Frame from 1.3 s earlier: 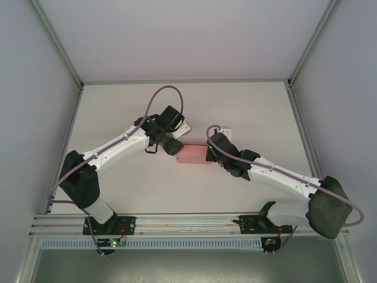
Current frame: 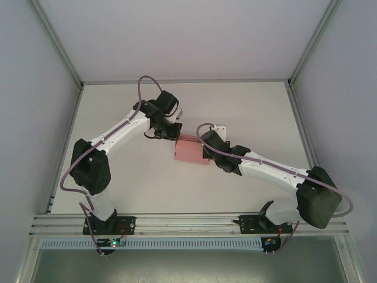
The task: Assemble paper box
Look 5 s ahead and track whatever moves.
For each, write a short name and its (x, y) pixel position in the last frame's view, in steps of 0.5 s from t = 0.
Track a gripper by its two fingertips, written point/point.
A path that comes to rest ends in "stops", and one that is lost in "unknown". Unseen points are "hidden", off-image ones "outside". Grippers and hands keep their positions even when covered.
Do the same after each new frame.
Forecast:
robot's left gripper: (177, 137)/(178, 138) (174, 136)/(174, 136) (172, 139)/(172, 139) (173, 150)/(173, 150) (176, 146)/(176, 146) (177, 146)/(178, 146) (170, 151)/(184, 154) (159, 142)/(175, 136) (171, 148)/(180, 143) (174, 146)/(178, 144) (175, 144)/(178, 142)
robot's right gripper: (211, 144)/(211, 144) (207, 144)/(207, 144) (206, 145)/(206, 144) (206, 150)/(206, 150) (201, 148)/(218, 147) (206, 143)/(215, 145) (206, 142)/(210, 143) (206, 142)/(209, 143) (206, 141)/(209, 143) (206, 140)/(208, 140) (206, 138)/(207, 138)

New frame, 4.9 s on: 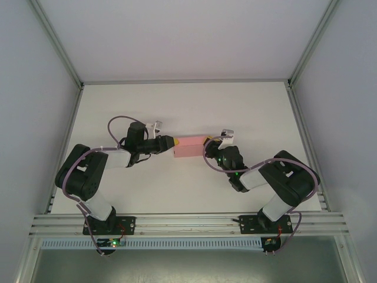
pink paper box: (191, 147) (184, 146) (184, 148) (184, 148) (185, 147) (187, 143) (196, 139) (196, 146) stops
robot's left gripper: (175, 145)/(178, 143) (168, 142)/(181, 138) (148, 128)/(167, 127) (124, 132)/(146, 128) (122, 137)/(144, 133) (122, 138)/(144, 134) (122, 140)/(143, 136) (121, 140)/(143, 136) (116, 134)/(137, 130) (104, 138)/(124, 134) (113, 137)/(132, 136)
robot's right gripper: (206, 138)/(207, 139) (199, 136)/(203, 136) (196, 132)/(212, 130) (177, 148)/(183, 128) (181, 151)/(185, 131) (182, 146)/(183, 141) (195, 137)/(195, 131) (195, 151)/(195, 132) (200, 146)/(210, 125) (249, 135)/(270, 136) (249, 133)/(269, 134)

